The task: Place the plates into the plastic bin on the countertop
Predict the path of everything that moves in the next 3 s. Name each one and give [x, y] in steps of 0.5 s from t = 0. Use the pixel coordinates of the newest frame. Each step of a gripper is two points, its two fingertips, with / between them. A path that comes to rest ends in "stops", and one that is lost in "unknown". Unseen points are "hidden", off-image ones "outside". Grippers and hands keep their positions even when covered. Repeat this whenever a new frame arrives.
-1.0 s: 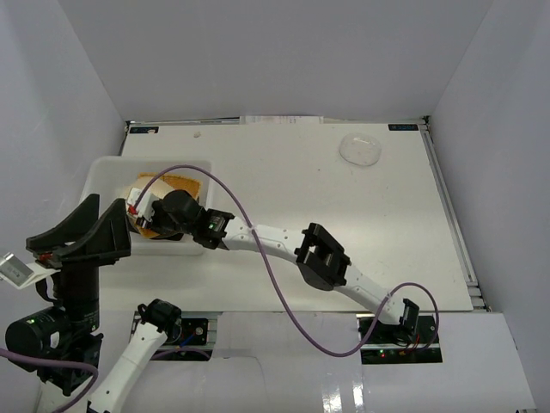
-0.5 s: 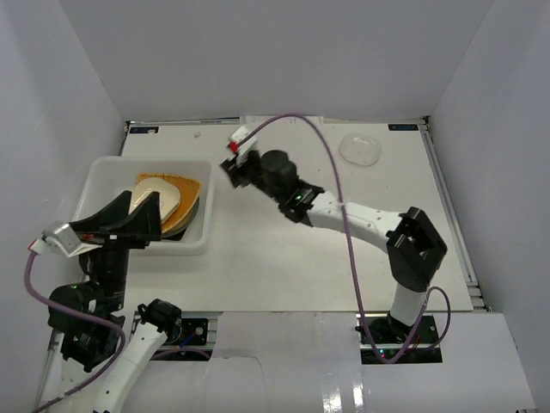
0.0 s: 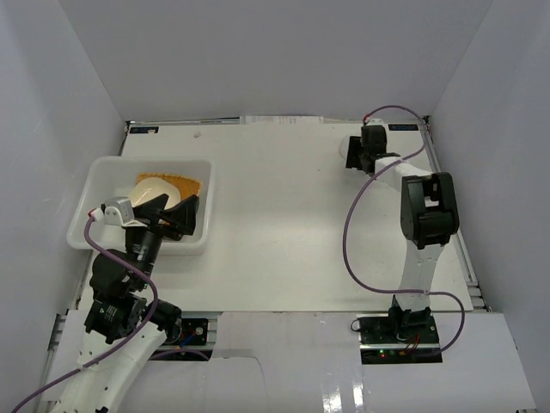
clear plastic plate: [360, 150] [360, 150] [347, 166] [203, 170] [158, 191] stops
robot's left gripper: [167, 193]/[194, 194] [171, 192]/[199, 194] [175, 192]/[202, 195] [163, 191]/[191, 193] [136, 181]/[166, 181] [139, 177]/[168, 176] [176, 200]/[202, 206]
robot's right gripper: [351, 161]/[370, 162] [369, 159]/[377, 166] [366, 173]/[366, 173] [226, 161]/[226, 161] [170, 178]/[172, 178] [184, 180]/[207, 169] [302, 221]/[326, 210]

